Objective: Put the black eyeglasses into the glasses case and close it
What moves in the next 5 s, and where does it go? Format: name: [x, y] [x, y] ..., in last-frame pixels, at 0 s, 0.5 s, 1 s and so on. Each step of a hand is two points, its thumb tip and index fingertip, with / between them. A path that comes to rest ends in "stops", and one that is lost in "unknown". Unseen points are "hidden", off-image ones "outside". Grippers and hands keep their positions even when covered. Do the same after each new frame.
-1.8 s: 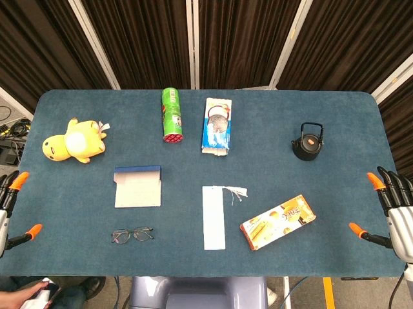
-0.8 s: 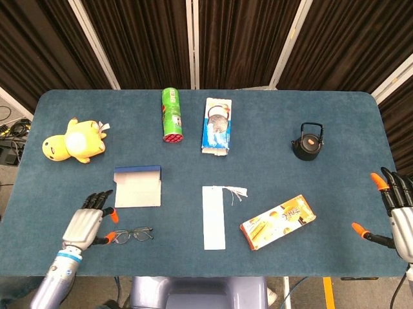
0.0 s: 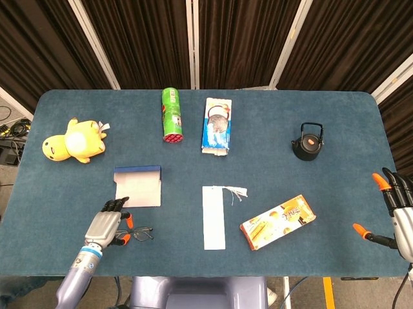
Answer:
black eyeglasses: [132, 235] [132, 235] [131, 234] [130, 224] [135, 199] [139, 184] [140, 183] [141, 183] [141, 183] [140, 182] [138, 178]
left hand: [129, 235]/[131, 227] [130, 234]/[131, 230] [131, 233]/[131, 230] [130, 222]/[130, 220] [135, 198]/[136, 196] [139, 182]/[140, 180] [140, 183]/[140, 167] [139, 190]/[143, 150] [144, 189]/[148, 148] [143, 182]/[145, 142] [140, 176]/[140, 135]

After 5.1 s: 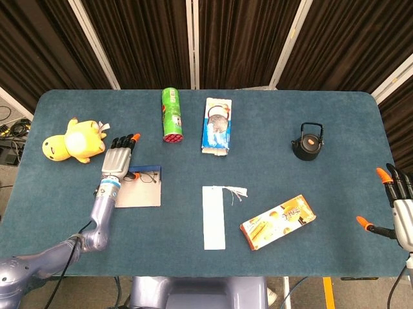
black eyeglasses: [137, 176] [137, 176] [137, 176] [137, 176] [137, 176] [138, 176] [138, 174] [138, 171] [139, 170] [139, 173] [136, 186]
blue glasses case: [137, 187] [137, 187] [137, 187] [137, 187] [137, 187] [138, 186] [138, 184] [138, 178] [139, 174] [140, 178] [136, 185]
left hand: [139, 174]/[139, 134] [139, 180]/[142, 139] [135, 200]/[142, 163] [134, 210]/[141, 182] [136, 209]/[142, 187] [138, 208]/[143, 187] [138, 206]/[142, 186] [135, 196]/[140, 182] [133, 190]/[139, 181] [136, 193]/[139, 189] [125, 194]/[128, 192]

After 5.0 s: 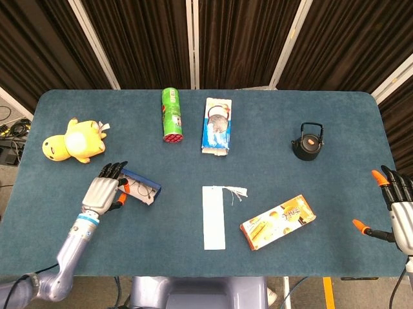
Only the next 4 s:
black eyeglasses: [136, 186] [130, 198] hidden hidden hidden hidden hidden hidden hidden
blue glasses case: [136, 185] [130, 198] [130, 202] [129, 201] [129, 201] [129, 201] [127, 202] stops
left hand: [125, 194]/[128, 192] [117, 201]/[120, 201] [123, 202]/[127, 198] [125, 203]/[133, 175] [123, 212]/[134, 169] [125, 211]/[140, 182] [125, 210]/[131, 191] [116, 204]/[126, 168] [77, 207]/[74, 158]

